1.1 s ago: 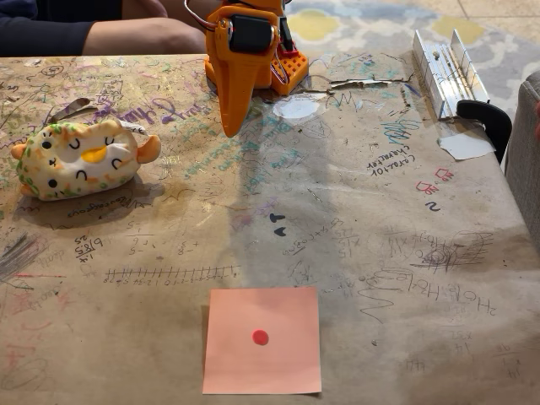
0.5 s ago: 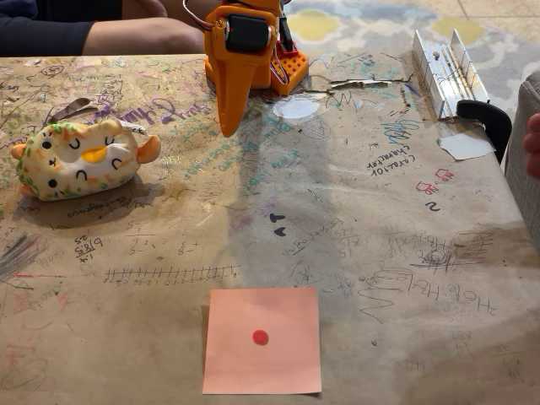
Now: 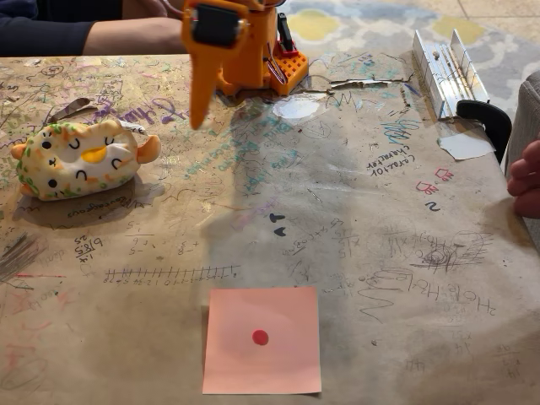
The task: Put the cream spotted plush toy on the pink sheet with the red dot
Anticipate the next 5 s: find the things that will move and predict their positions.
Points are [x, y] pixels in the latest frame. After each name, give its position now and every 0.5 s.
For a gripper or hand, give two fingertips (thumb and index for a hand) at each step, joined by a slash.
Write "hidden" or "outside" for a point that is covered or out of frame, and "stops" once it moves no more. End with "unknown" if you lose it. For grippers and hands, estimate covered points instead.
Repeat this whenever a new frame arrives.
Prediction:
cream spotted plush toy: [82, 159] [82, 159] [82, 159] [82, 161] [90, 153] [164, 86] [256, 7] hidden [253, 336] stops
human hand: [538, 142]/[525, 153] [538, 139]/[529, 150] [538, 111]/[527, 123] [533, 68]/[515, 80] [524, 63]/[506, 76] [525, 69]/[508, 83] [524, 67]/[508, 82] [523, 65]/[507, 81] [524, 64]/[508, 80] [526, 65]/[509, 80] [530, 53]/[513, 66]
gripper: [203, 128]/[203, 128] [118, 117]/[95, 135] [78, 139]/[50, 166] [94, 139]/[75, 173] [81, 144]/[78, 150] [181, 107]/[181, 107] outside outside [214, 32]/outside [246, 111]/[246, 111] [256, 135]/[256, 135]

